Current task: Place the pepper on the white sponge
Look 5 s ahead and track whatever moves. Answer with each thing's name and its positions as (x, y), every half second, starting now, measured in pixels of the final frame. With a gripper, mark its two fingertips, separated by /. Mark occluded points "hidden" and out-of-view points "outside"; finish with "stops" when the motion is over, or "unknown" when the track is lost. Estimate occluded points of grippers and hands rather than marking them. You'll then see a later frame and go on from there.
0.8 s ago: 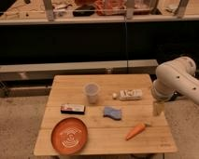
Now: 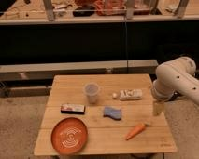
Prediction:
robot's right gripper: (154, 115)/(148, 93) (154, 115)/(148, 93) (153, 118)/(146, 95) (151, 121)/(143, 99) (147, 127)/(138, 105) (144, 131)/(134, 109) (142, 136)/(132, 114) (141, 140)/(132, 118) (141, 144)/(132, 122) (141, 145)/(132, 123) (142, 146)/(133, 124)

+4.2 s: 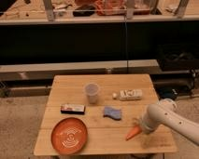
robot's right gripper: (141, 145)/(132, 123) (141, 145)/(132, 123) (142, 146)/(133, 124) (142, 147)/(133, 125) (143, 148)/(134, 125) (143, 148)/(135, 126) (144, 149)/(135, 126) (145, 149)/(136, 127) (145, 150)/(137, 127) (146, 150)/(138, 128) (147, 151)/(139, 129)

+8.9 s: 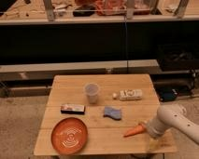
orange toy carrot: (136, 131) (136, 131) (136, 131) (136, 131) (136, 133) (136, 135) (136, 138) stops
robot's right gripper: (147, 151)/(139, 129) (147, 151)/(139, 129) (147, 151)/(139, 129) (147, 151)/(139, 129) (145, 148)/(140, 132) (148, 151)/(140, 128) (148, 152)/(139, 129) outside/(128, 133) outside/(123, 132) (133, 151)/(124, 125) (134, 150)/(126, 124)

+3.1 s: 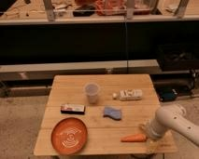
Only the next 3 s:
robot's right gripper: (147, 153)/(138, 130) outside/(125, 134) (133, 157)/(124, 130) (133, 151)/(125, 125) (135, 150)/(127, 124) (135, 148)/(127, 123) (135, 145)/(127, 122)

